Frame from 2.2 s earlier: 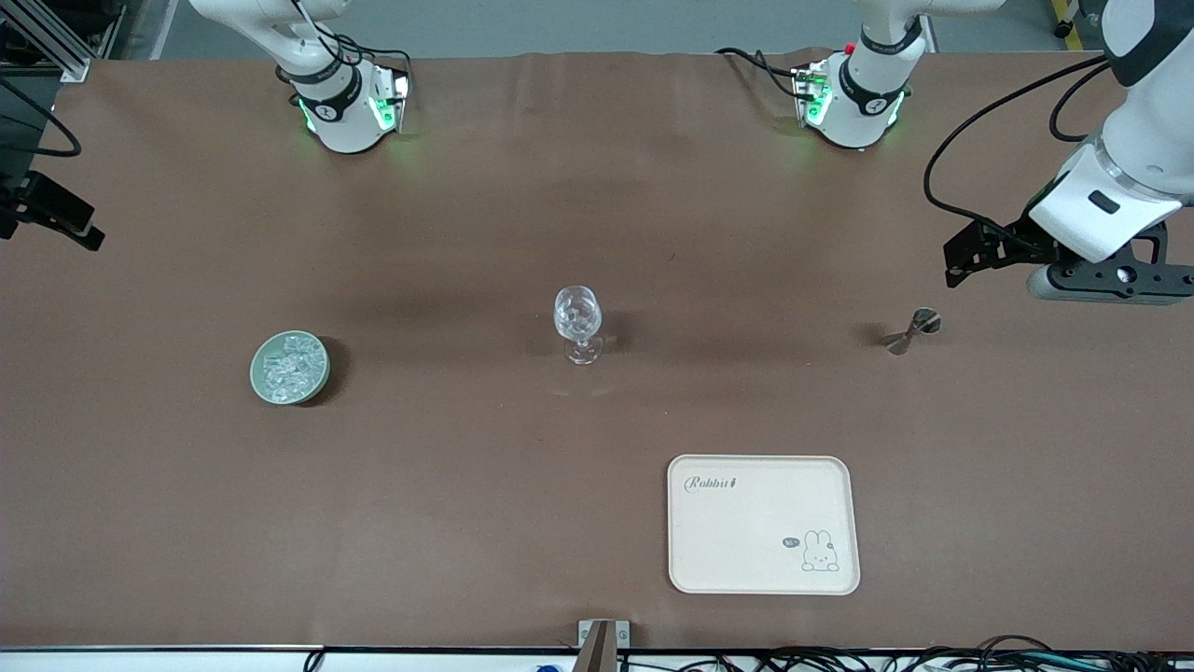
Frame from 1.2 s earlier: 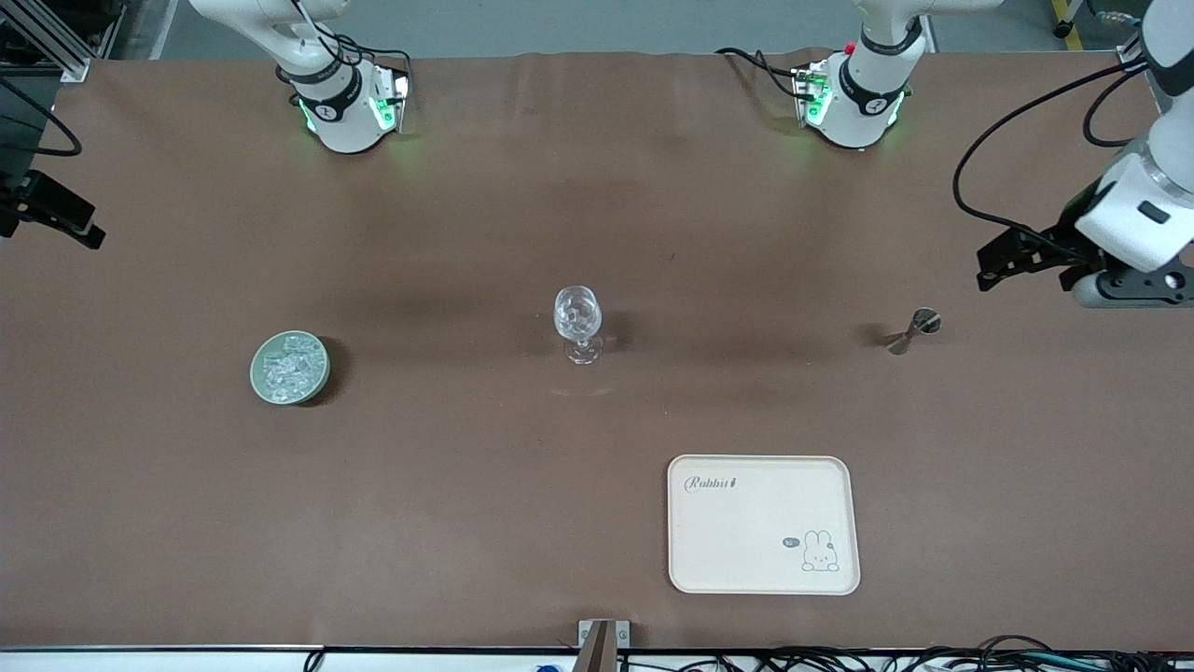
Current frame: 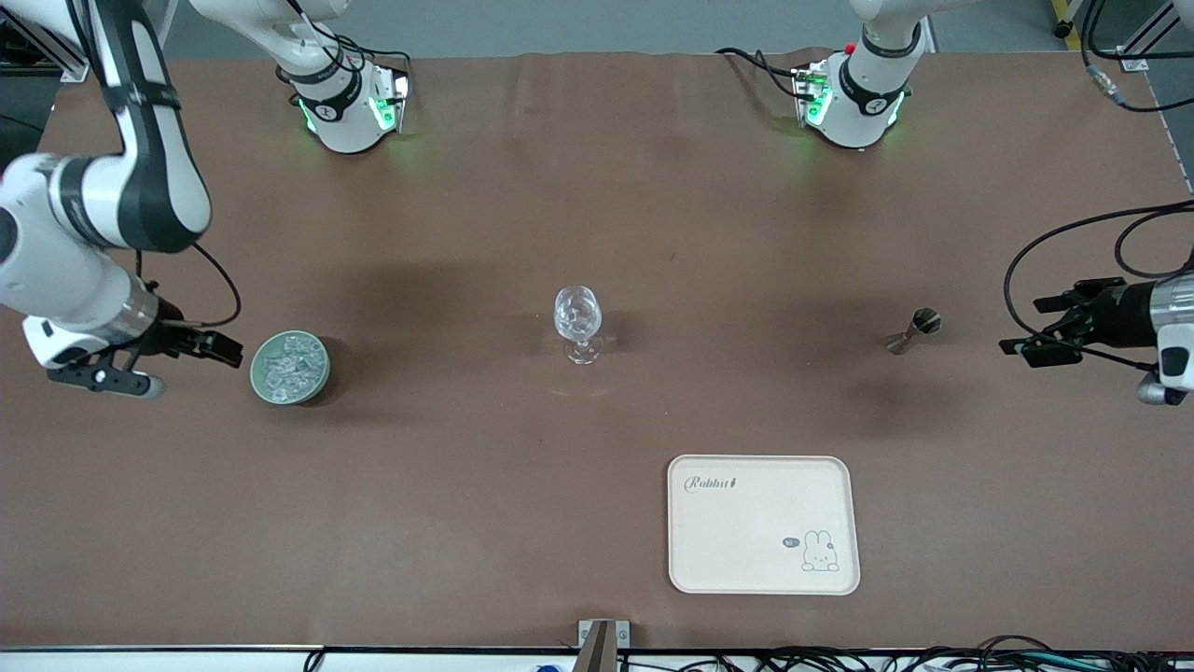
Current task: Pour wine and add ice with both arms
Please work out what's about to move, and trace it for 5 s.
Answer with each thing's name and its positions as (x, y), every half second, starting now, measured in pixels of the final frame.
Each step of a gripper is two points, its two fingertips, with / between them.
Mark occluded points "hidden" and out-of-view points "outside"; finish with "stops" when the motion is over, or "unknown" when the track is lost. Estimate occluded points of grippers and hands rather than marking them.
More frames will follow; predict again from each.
clear ice cube: (298, 368) (298, 368) (298, 368) (298, 368) (298, 368) (298, 368) (297, 368) (289, 371) (282, 374) (261, 379) (193, 382)
robot's left gripper: (1003, 347)/(1034, 309) (1013, 362)/(1023, 318) (996, 374)/(997, 328) (986, 384)/(982, 338) (978, 391)/(973, 343) (952, 374)/(951, 328) (931, 362)/(931, 318) (916, 360)/(919, 315) (908, 355)/(913, 311) stops
robot's right gripper: (179, 352)/(235, 361) (222, 363)/(269, 378) (250, 356)/(294, 372) (261, 357)/(300, 372) (270, 357)/(297, 367) (270, 360)/(294, 369) (271, 360)/(294, 369) (277, 363)/(288, 367) (273, 362)/(284, 367) (247, 374)/(259, 378) (177, 385)/(192, 389)

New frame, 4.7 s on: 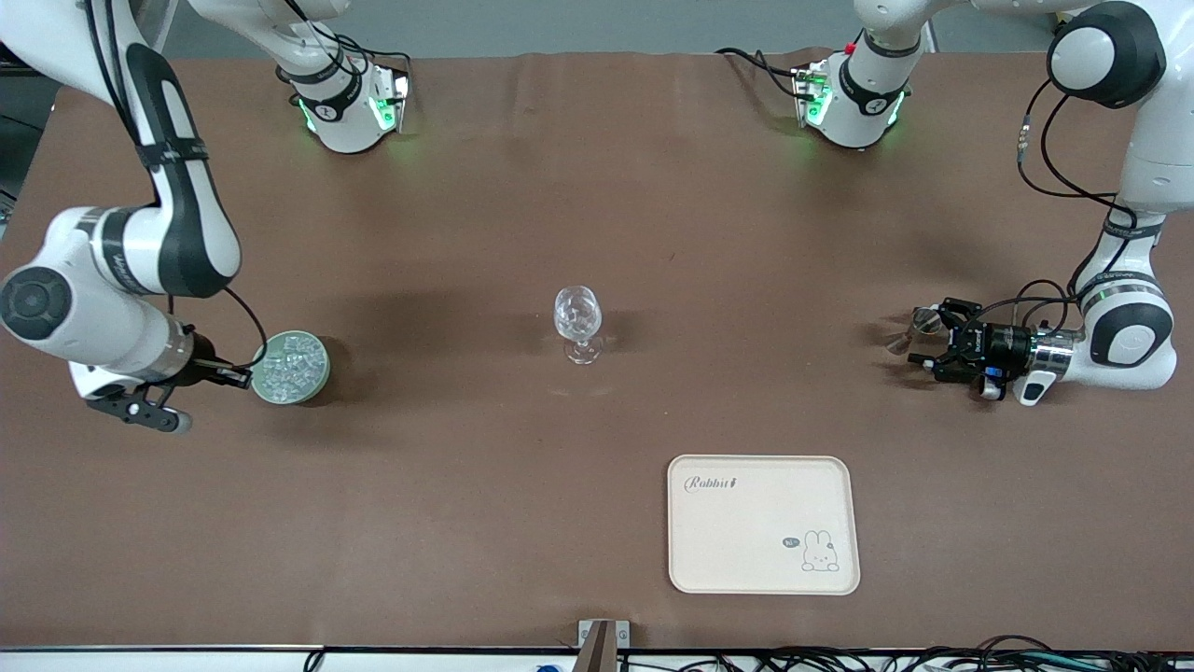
metal jigger: (914, 332) (914, 332) (914, 332) (916, 327) (918, 325) (904, 324) (887, 324) (868, 323) (830, 322) (796, 320) (809, 309)
clear ice cube: (250, 381) (166, 381) (115, 349) (96, 307) (98, 292) (100, 289) stops
robot's left gripper: (909, 355)/(913, 313) (905, 352)/(909, 310) (901, 341)/(903, 317) (904, 333)/(905, 324) (905, 332)/(906, 323) (905, 338)/(907, 328) (884, 342)/(886, 330) (855, 332)/(857, 319) (795, 332)/(797, 318) stops
robot's right gripper: (231, 377)/(244, 382) (147, 379)/(163, 383) (92, 343)/(110, 348) (65, 300)/(84, 304) (76, 286)/(95, 290) (72, 279)/(91, 282) stops

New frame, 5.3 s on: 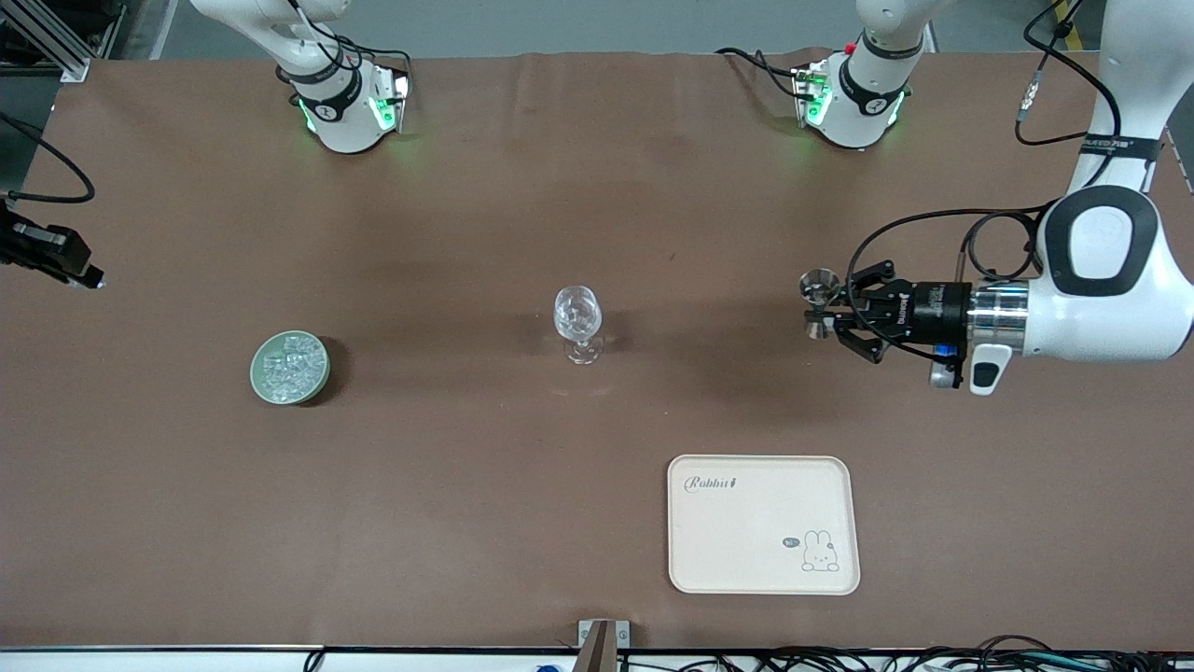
metal jigger: (817, 302) (799, 298) (732, 293) (670, 302) (635, 315) (618, 320) (610, 323) (606, 324) (607, 325) stops
robot's left gripper: (805, 315)/(808, 302) (795, 311)/(798, 297) (719, 303)/(724, 290) (664, 319)/(667, 306) (629, 333)/(631, 321) (623, 341)/(626, 329) (615, 345)/(619, 334) (607, 340)/(612, 329) stops

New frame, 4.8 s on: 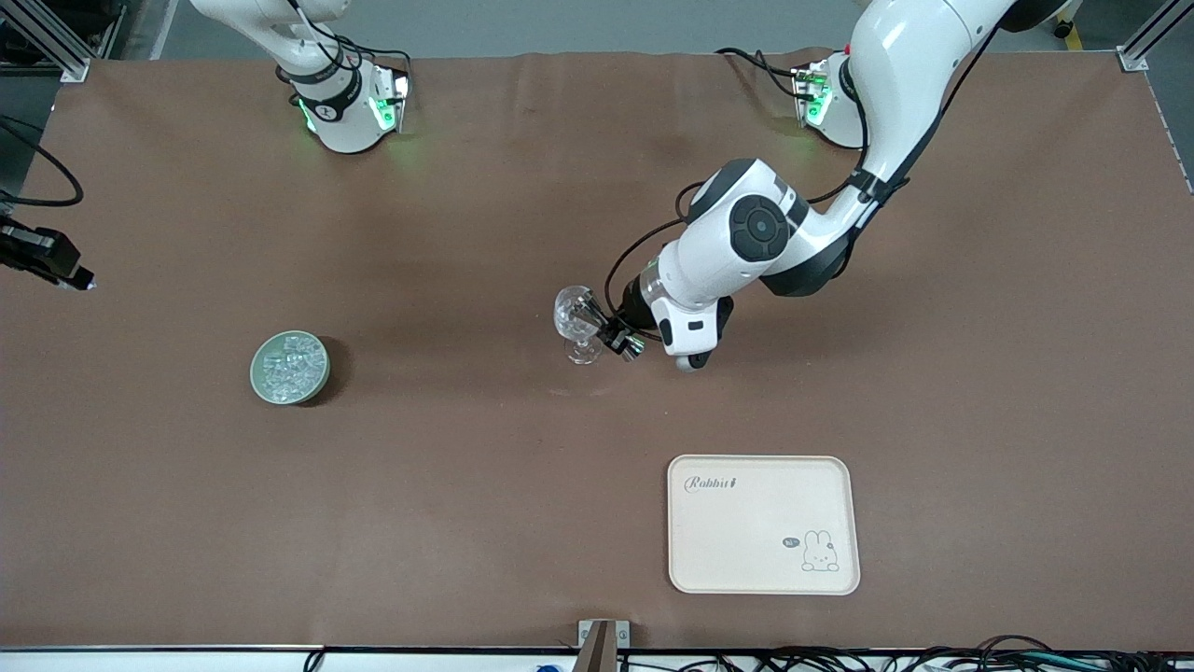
metal jigger: (614, 329) (616, 328) (617, 326) (618, 323) (629, 318) (656, 331) (711, 376) (758, 420) (791, 458) (789, 486) (787, 500)
clear ice cube: (93, 286) (93, 286) (93, 286) (93, 286) (97, 283) (111, 281) (202, 281) (342, 295) (472, 308) (558, 306) (584, 304)
robot's left gripper: (601, 335)/(607, 326) (603, 337)/(610, 327) (602, 336)/(608, 326) (609, 331)/(615, 321) (610, 329)/(616, 318) (663, 354)/(667, 342) (715, 398)/(717, 384) (743, 430)/(744, 416) (782, 471)/(780, 457) (779, 499)/(776, 486) (778, 514)/(774, 501)
robot's right gripper: (68, 279)/(87, 282) (69, 279)/(88, 282) (69, 279)/(88, 282) (69, 279)/(88, 282) (69, 279)/(88, 282) (84, 274)/(103, 277) (177, 272)/(195, 276) (331, 292)/(347, 298) (454, 307)/(468, 314) (528, 306)/(542, 313) (550, 301)/(563, 307)

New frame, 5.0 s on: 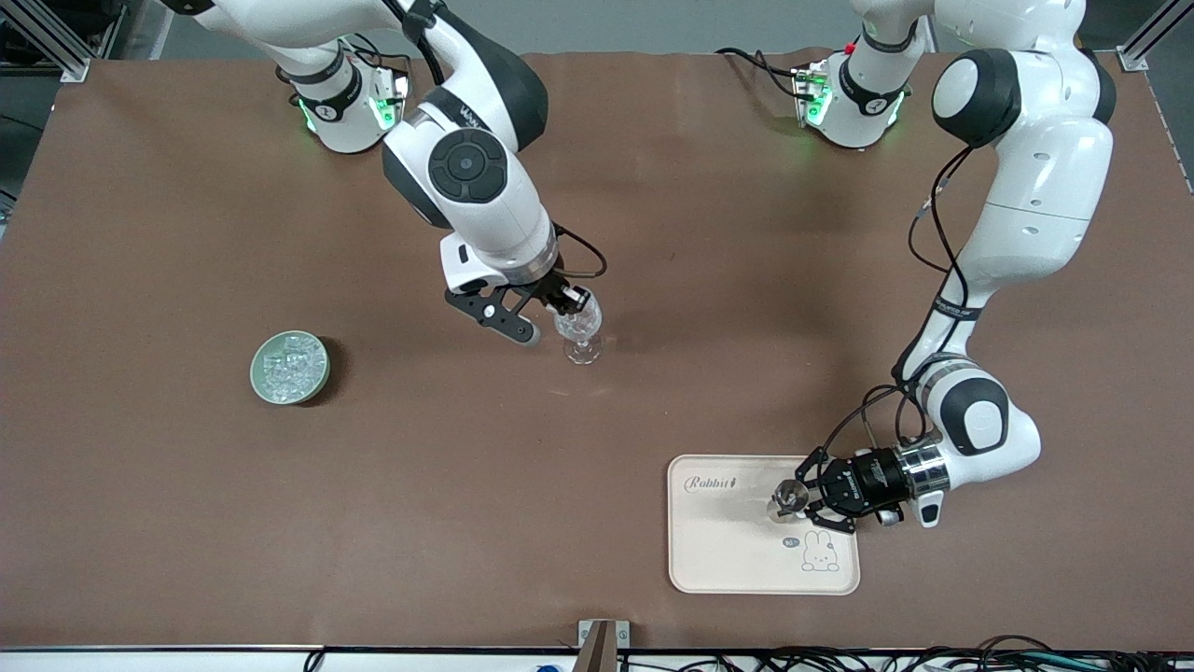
metal jigger: (787, 500) (765, 493) (760, 500) (758, 504) (757, 506) (759, 506) (768, 500) stops
robot's left gripper: (778, 514)/(773, 501) (756, 505)/(752, 493) (751, 514)/(747, 502) (750, 517)/(745, 505) (756, 526)/(744, 496) (773, 538)/(753, 486) (784, 536)/(767, 482) (796, 541)/(779, 485) (825, 512)/(815, 456) (859, 488)/(853, 432) (893, 457)/(899, 403)
robot's right gripper: (550, 300)/(564, 307) (563, 295)/(576, 301) (570, 290)/(582, 296) (573, 290)/(585, 296) (564, 289)/(590, 302) (557, 289)/(593, 308) (464, 321)/(517, 350) (318, 347)/(376, 380) (153, 369)/(223, 396) (63, 329)/(144, 346) outside/(79, 262)

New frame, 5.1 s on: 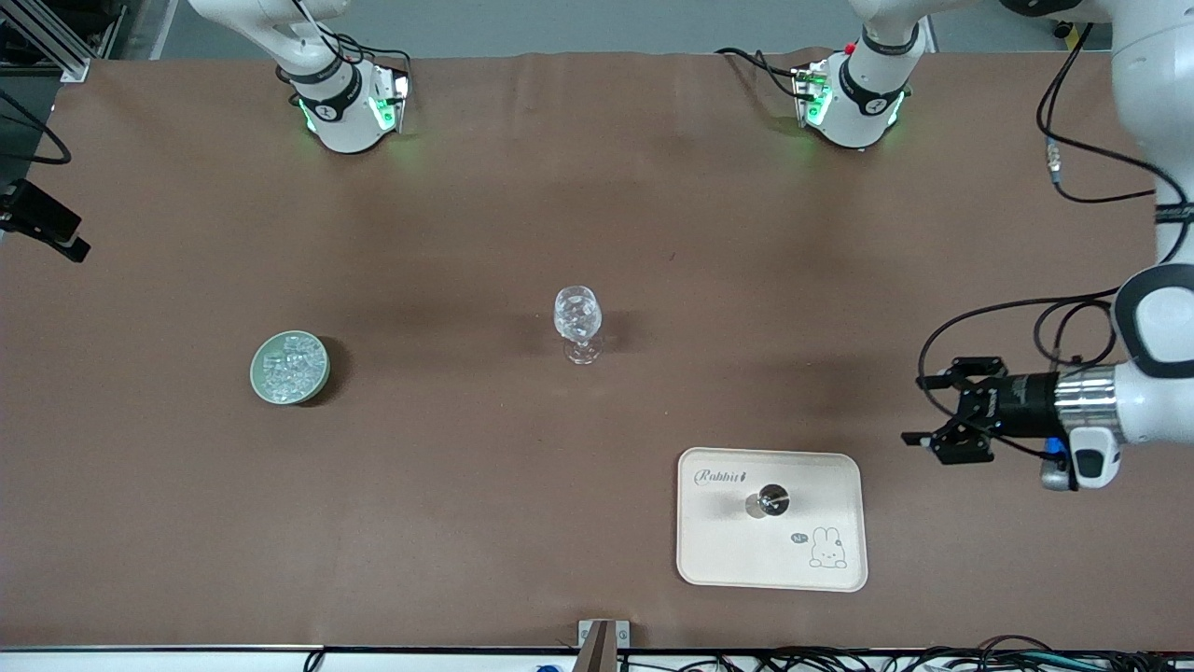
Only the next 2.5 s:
robot's left gripper: (906, 435)/(919, 384) (952, 390)/(986, 355) (949, 335)/(1008, 320) (958, 298)/(1029, 293) (967, 268)/(1036, 263) (945, 277)/(1014, 275)

